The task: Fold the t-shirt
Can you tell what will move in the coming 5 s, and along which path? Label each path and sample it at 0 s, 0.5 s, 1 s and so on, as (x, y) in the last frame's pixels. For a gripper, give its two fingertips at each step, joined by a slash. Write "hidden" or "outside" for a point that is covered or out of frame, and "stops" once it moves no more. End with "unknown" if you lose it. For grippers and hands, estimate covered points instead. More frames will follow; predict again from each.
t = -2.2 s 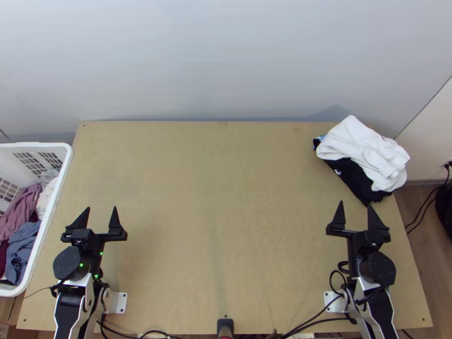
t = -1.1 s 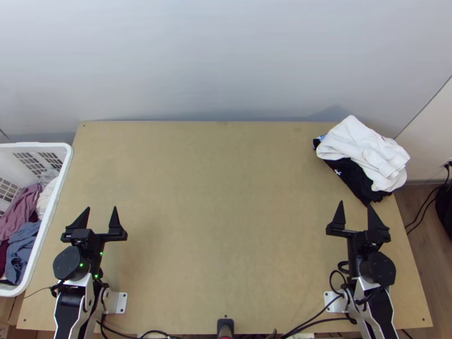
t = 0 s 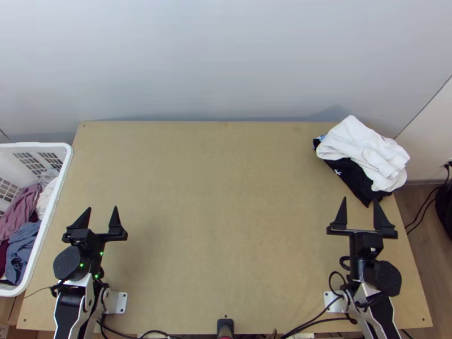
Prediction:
blue t-shirt: (21, 250) (21, 250) (21, 250) (21, 250) (21, 250) (21, 246) (75, 206) (143, 157) (206, 202) (220, 215) (220, 215)
robot's left gripper: (95, 210)/(121, 209) (73, 201)/(103, 199) (18, 187)/(44, 171) outside/(9, 212) (17, 250)/(25, 230) (22, 237)/(22, 237) outside (116, 142)/(116, 142) (211, 195)/(211, 195) (255, 221)/(265, 230) (204, 189)/(228, 199)
robot's right gripper: (344, 196)/(376, 198) (357, 183)/(396, 186) (350, 158)/(388, 160) (342, 158)/(380, 159) (340, 159)/(377, 159) (340, 160)/(376, 160) (345, 154)/(382, 154) (360, 146)/(401, 148) (373, 146)/(414, 151) (373, 153)/(413, 160) (345, 147)/(381, 151)

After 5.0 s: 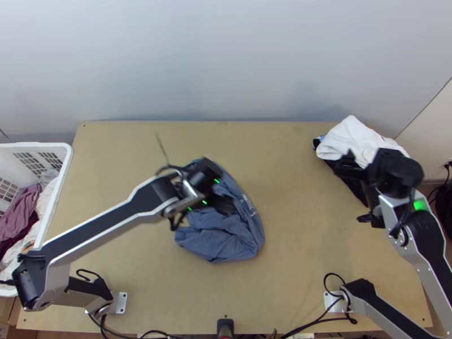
blue t-shirt: (220, 215) (220, 215) (220, 215) (220, 215) (219, 214) (218, 213) (218, 213) (218, 213) (218, 213) (218, 213) (214, 208)
robot's left gripper: (204, 189)/(228, 199) (169, 174)/(192, 177) (175, 171)/(189, 171) (183, 171)/(183, 171) (181, 162)/(181, 162) (178, 157)/(178, 157) (176, 159)/(176, 159) (173, 160)/(173, 160) (173, 160)/(173, 160) (174, 160)/(174, 160) (164, 152)/(164, 152)
robot's right gripper: (345, 147)/(381, 151) (300, 151)/(332, 147) (286, 155)/(316, 150) (246, 165)/(274, 155) (184, 208)/(207, 191) (169, 223)/(186, 207) (179, 212)/(185, 206) (191, 204)/(193, 202) (181, 210)/(194, 197) (193, 206)/(193, 206) (191, 188)/(191, 188)

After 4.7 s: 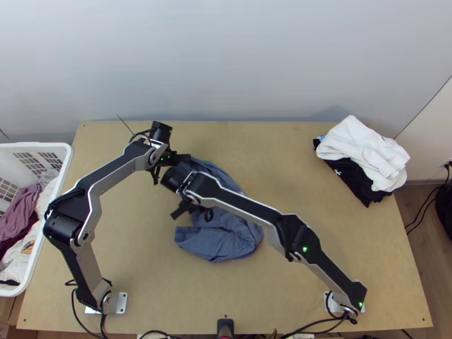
blue t-shirt: (218, 212) (211, 205) (192, 165) (187, 125) (186, 98) (198, 118) (219, 140) (223, 154) (227, 169) stops
robot's left gripper: (172, 159)/(172, 159) (154, 141)/(154, 141) (122, 98)/(122, 98) (75, 42)/(75, 42) (3, 3)/(3, 3) (88, 20)/(88, 20) (170, 66)/(170, 66) (192, 109)/(202, 108) (214, 145)/(236, 143) (239, 192)/(260, 202) (246, 214)/(264, 225)
robot's right gripper: (193, 203)/(193, 203) (198, 171)/(198, 171) (253, 117)/(254, 117) (313, 71)/(313, 71) (352, 40)/(352, 40) (337, 58)/(337, 58) (308, 105)/(308, 105) (310, 127)/(310, 127) (311, 144)/(311, 144) (314, 144)/(314, 144) (316, 145)/(316, 145)

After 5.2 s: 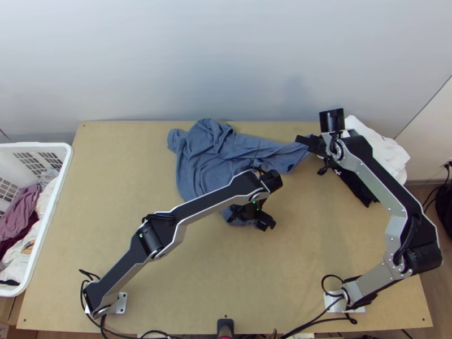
blue t-shirt: (226, 165) (226, 163) (229, 153) (232, 135) (241, 122) (251, 172) (236, 210) (225, 202) (217, 191) (220, 209) (223, 208)
robot's left gripper: (244, 218)/(260, 228) (257, 209)/(257, 209) (229, 158)/(229, 159) (156, 101)/(157, 101) (66, 66)/(67, 66) (65, 134)/(65, 134) (126, 165)/(126, 165) (134, 145)/(134, 145) (136, 143)/(137, 143) (154, 202)/(155, 203) (146, 221)/(167, 224)
robot's right gripper: (317, 144)/(317, 144) (322, 140)/(322, 140) (338, 123)/(338, 123) (372, 99)/(372, 99) outside outside (382, 120)/(382, 120) (324, 112)/(324, 112) (314, 121)/(314, 121) (312, 160)/(312, 160) (315, 171)/(315, 171)

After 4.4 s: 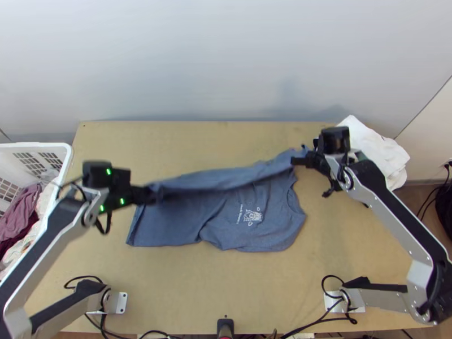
blue t-shirt: (220, 209) (222, 208) (225, 207) (226, 206) (226, 206) (227, 206) (225, 205) (218, 191) (210, 159) (220, 158) (218, 194)
robot's left gripper: (152, 191)/(152, 191) (145, 219)/(165, 222) (158, 239)/(178, 244) (167, 243)/(187, 249) (165, 235)/(183, 240) (169, 231)/(171, 231) (164, 212)/(164, 212) (128, 142)/(128, 142) (91, 95)/(91, 95) (60, 113)/(60, 113) (17, 162)/(17, 162)
robot's right gripper: (311, 155)/(311, 155) (314, 170)/(314, 170) (316, 171)/(316, 171) (318, 172)/(318, 172) (321, 175)/(321, 175) (323, 176)/(323, 176) (325, 168)/(325, 168) (327, 131)/(327, 131) (343, 89)/(343, 89) (401, 91)/(401, 91) outside

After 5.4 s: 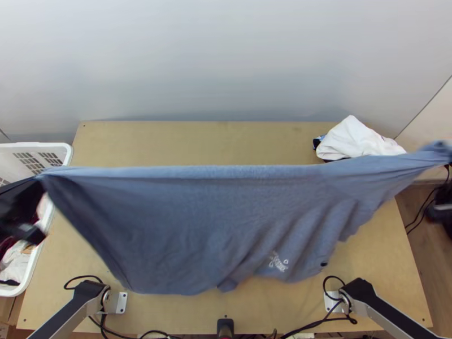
blue t-shirt: (226, 220) (224, 216) (221, 205) (218, 194) (216, 185) (213, 179) (213, 186) (213, 191) (213, 193) stops
robot's left gripper: (50, 169)/(50, 169) (111, 155)/(111, 155) (129, 144)/(129, 144) (132, 130)/(132, 130) (135, 116)/(135, 116) (135, 124)/(135, 124) (131, 144)/(131, 144) (131, 164)/(131, 164) (132, 179)/(132, 179) (132, 194)/(132, 194) (122, 208)/(142, 206)
robot's right gripper: outside (349, 137)/(349, 137) (312, 118)/(312, 118) (297, 105)/(297, 105) (291, 101)/(291, 101) (289, 121)/(289, 121) (293, 143)/(293, 143) (295, 163)/(295, 163) (294, 179)/(294, 179) (295, 192)/(295, 192) (284, 192)/(309, 190)

